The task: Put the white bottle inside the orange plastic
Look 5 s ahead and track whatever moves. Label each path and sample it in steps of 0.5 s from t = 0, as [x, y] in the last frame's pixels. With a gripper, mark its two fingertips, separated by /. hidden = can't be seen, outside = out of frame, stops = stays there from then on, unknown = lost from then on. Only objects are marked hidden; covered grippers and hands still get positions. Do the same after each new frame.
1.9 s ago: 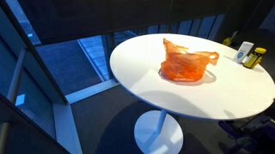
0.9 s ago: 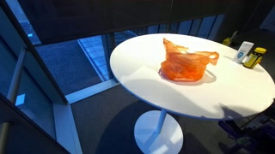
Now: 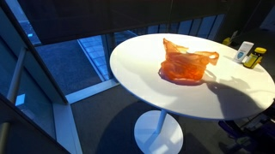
gripper: outside/[226, 1] [252, 8]/[233, 15] [249, 16]/[231, 22] [250, 18]/[232, 24] [253, 24]/[235, 29] [248, 30]/[232, 35] [252, 34]/[235, 39] [253, 37]/[237, 43] [253, 39]/[238, 44] [254, 41]/[239, 47] [248, 46]/[241, 49]

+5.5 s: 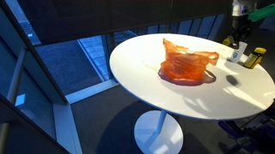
white bottle: [238, 52] [229, 47] [223, 41] [222, 39] [222, 39] [217, 41] [206, 40] [202, 41] [202, 45] [201, 50] [193, 59]
gripper: [242, 47]/[237, 49] [231, 41]/[227, 43] [226, 34]/[222, 36] [226, 32]/[221, 34] [225, 33]/[221, 35] [221, 34]/[217, 37] [209, 33]/[205, 35] [204, 33]/[201, 35] [206, 37]/[203, 40] [203, 43]/[202, 46] [196, 51]/[195, 54]

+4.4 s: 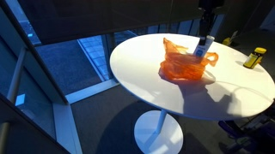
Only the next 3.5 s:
white bottle: [202, 49] [195, 57] [188, 63] [184, 65] stops
gripper: [204, 42]/[203, 44] [198, 50]/[196, 52] [192, 55]/[190, 58] [188, 55]/[186, 58] [188, 54]/[185, 59] [195, 44]/[189, 51] [208, 29]/[197, 35] [225, 14]/[212, 18]

